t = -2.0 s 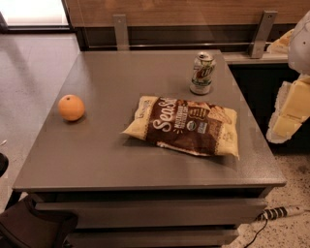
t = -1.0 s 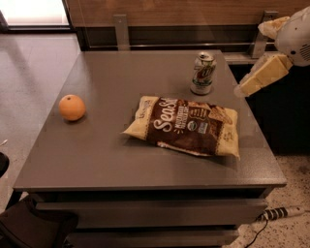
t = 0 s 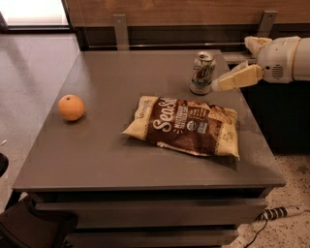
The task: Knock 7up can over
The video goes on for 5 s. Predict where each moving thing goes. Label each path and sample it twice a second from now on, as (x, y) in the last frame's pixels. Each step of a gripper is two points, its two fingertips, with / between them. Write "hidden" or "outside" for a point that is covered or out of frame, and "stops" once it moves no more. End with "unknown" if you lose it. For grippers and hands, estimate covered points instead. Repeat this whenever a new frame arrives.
silver and green 7up can: (202, 74) (202, 74) (202, 74) (202, 74) (202, 74) (202, 74) (202, 74) (200, 74) (197, 74) (198, 71) (201, 67)
robot gripper with yellow fingers: (214, 86)/(247, 40) (213, 88)/(246, 44) (209, 90)/(242, 53) (201, 90)/(235, 57) (195, 90)/(229, 61) (190, 90)/(224, 63) (188, 83)/(212, 63) (188, 81)/(208, 65) (188, 78)/(204, 66) (189, 76)/(205, 64) (192, 73)/(207, 60)

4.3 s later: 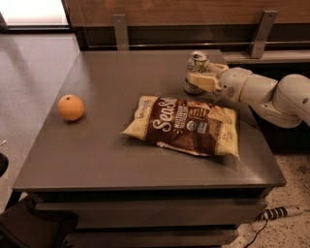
silver and green 7up can: (197, 73) (200, 69) (200, 65) (198, 64) (191, 64) (191, 66) (190, 68) (190, 70) (188, 73) (184, 77) (175, 82)
robot gripper with yellow fingers: (188, 77)/(204, 65) (191, 74)/(206, 61) (192, 71)/(207, 57) (190, 70)/(203, 54) (184, 72)/(196, 54) (184, 74)/(194, 55) (183, 76)/(192, 56) (182, 79)/(190, 58) (181, 82)/(188, 62) (177, 86)/(184, 66) (168, 91)/(175, 71)

